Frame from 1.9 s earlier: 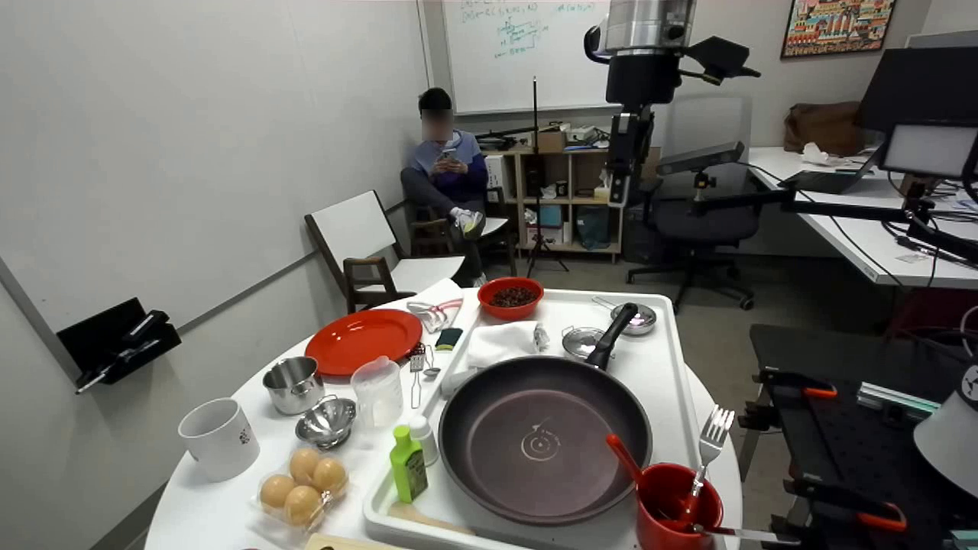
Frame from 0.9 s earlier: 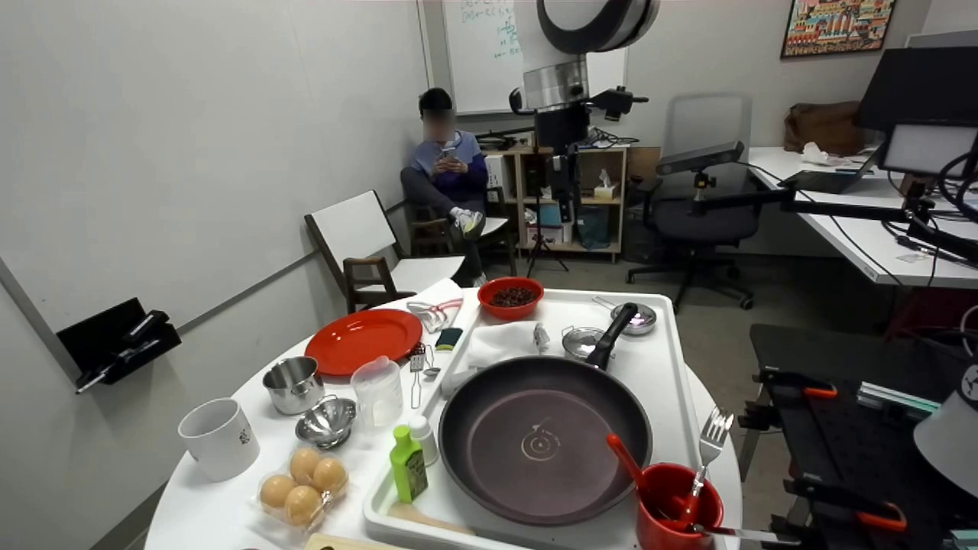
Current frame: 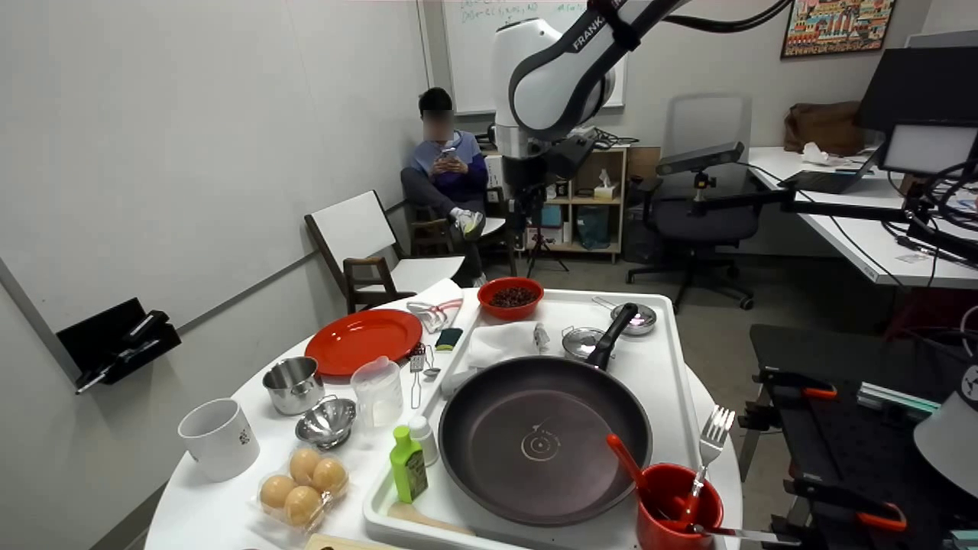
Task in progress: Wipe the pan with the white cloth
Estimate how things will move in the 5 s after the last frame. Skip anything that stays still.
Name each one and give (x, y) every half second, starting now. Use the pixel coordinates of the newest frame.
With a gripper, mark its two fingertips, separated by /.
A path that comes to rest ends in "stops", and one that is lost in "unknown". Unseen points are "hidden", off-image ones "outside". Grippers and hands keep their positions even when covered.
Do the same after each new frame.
white cloth: (506, 345) (506, 345) (506, 345) (506, 345) (506, 345) (506, 345) (506, 345) (507, 343) (503, 340) (484, 318) (492, 319)
gripper: (537, 226)/(522, 248) (546, 250)/(530, 273) (546, 261)/(527, 284) (546, 265)/(528, 288) (530, 288)/(520, 313) (512, 305)/(504, 331) (514, 326)/(507, 350) (510, 336)/(508, 345) (508, 336)/(507, 341) (488, 313)/(486, 317) (493, 308)/(491, 313)

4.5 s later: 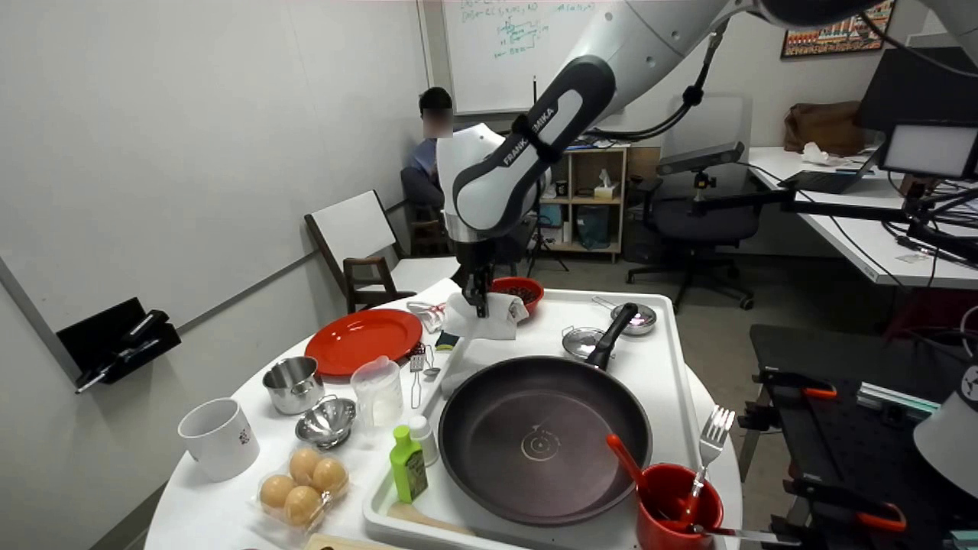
white cloth: (483, 316) (493, 319) (507, 363) (520, 407) (503, 406) (508, 387) (517, 383) (520, 382) (529, 393) (541, 413) (554, 447)
gripper: (487, 311)/(485, 315) (495, 310)/(493, 315) (524, 353)/(524, 359) (520, 398)/(520, 405) (505, 398)/(503, 405) (508, 376)/(505, 382) (518, 373)/(516, 378) (519, 373)/(516, 379) (530, 389)/(528, 395) (540, 409)/(539, 416) (550, 438)/(551, 446)

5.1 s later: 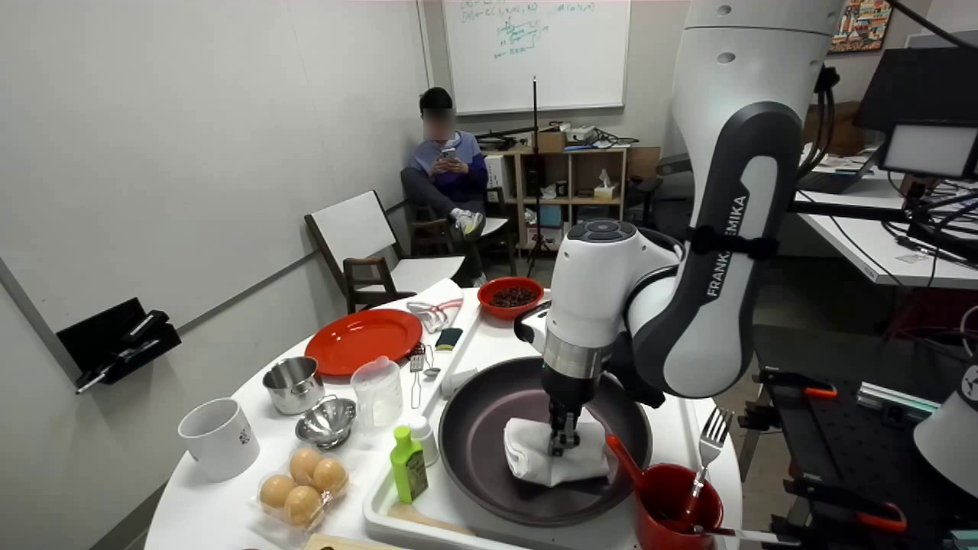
white cloth: (556, 452) (565, 475) (569, 445) (571, 420) (557, 421) (541, 444) (531, 457) (527, 461) (523, 464) (506, 438) (502, 416)
gripper: (552, 443)/(553, 452) (561, 467)/(564, 476) (566, 442)/(567, 451) (571, 416)/(571, 424) (557, 416)/(557, 423) (536, 437)/(536, 445) (528, 463)/(529, 473) (528, 465)/(529, 475) (523, 458)/(524, 468) (506, 431)/(505, 439) (502, 412)/(501, 419)

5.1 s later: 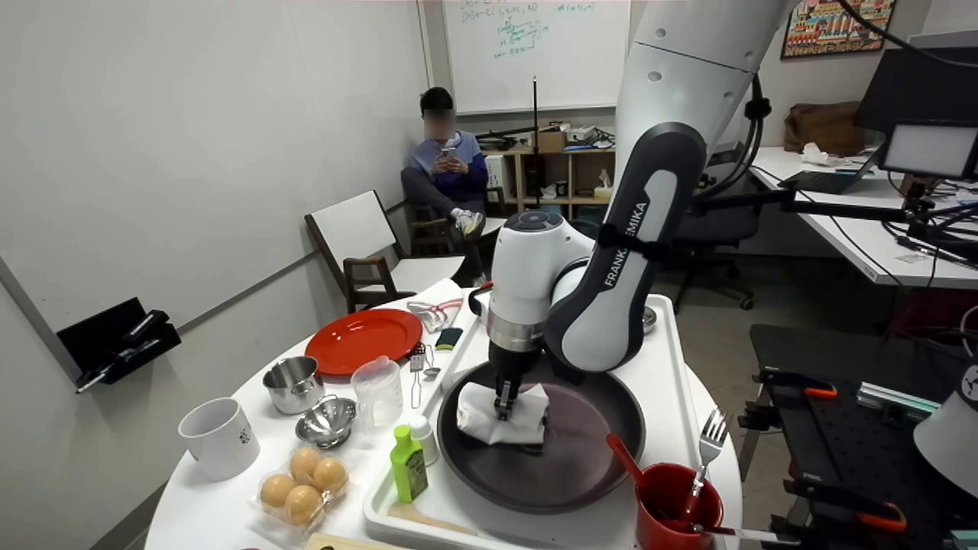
white cloth: (503, 414) (524, 403) (550, 421) (561, 462) (557, 490) (531, 475) (502, 452) (500, 426) (526, 417) (541, 427) (548, 447)
gripper: (504, 410)/(502, 417) (525, 396)/(524, 403) (550, 416)/(550, 424) (557, 453)/(559, 462) (555, 483)/(558, 494) (528, 464)/(529, 474) (498, 449)/(498, 458) (499, 415)/(498, 423) (519, 407)/(519, 414) (558, 419)/(559, 426) (574, 443)/(576, 452)

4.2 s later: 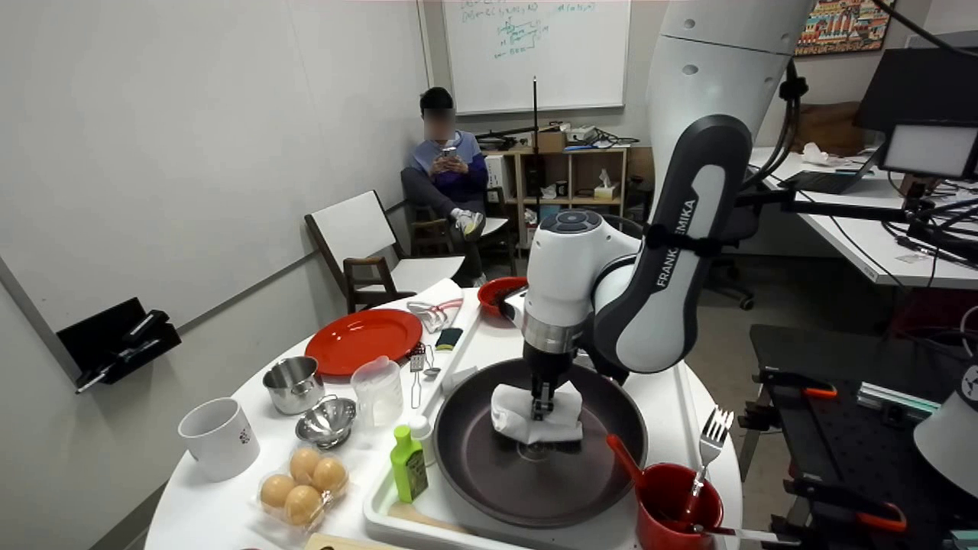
white cloth: (536, 414) (544, 435) (551, 456) (556, 473) (534, 444) (532, 438) (533, 438) (522, 408) (509, 355) (509, 327) (511, 331)
gripper: (534, 409)/(534, 416) (568, 428)/(570, 436) (572, 453)/(575, 462) (551, 463)/(554, 472) (531, 429)/(532, 438) (530, 428)/(532, 436) (533, 432)/(535, 440) (521, 403)/(521, 411) (507, 347)/(506, 353) (510, 311)/(507, 316) (513, 327)/(510, 332)

